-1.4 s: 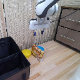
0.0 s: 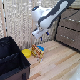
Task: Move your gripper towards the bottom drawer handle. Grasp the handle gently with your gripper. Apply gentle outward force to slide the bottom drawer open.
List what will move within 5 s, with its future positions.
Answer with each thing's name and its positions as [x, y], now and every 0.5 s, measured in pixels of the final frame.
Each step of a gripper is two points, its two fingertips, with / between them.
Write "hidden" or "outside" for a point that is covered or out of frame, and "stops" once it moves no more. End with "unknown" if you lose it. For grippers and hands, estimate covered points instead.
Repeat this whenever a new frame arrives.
gripper: [47, 35]/[42, 39] [49, 33]/[44, 38] [51, 33]/[47, 39] [54, 34]/[51, 40] [58, 34]/[55, 40] [61, 33]/[59, 39] [65, 33]/[63, 38] [67, 33]/[66, 39] [69, 35]/[67, 40] [68, 37]/[68, 39] [67, 38]/[67, 38]

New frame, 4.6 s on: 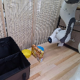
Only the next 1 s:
brown fabric drawer: [68, 38] [67, 39] [64, 41]
gripper: [68, 37]/[68, 38] [67, 38]/[66, 39] [62, 40]/[61, 41]

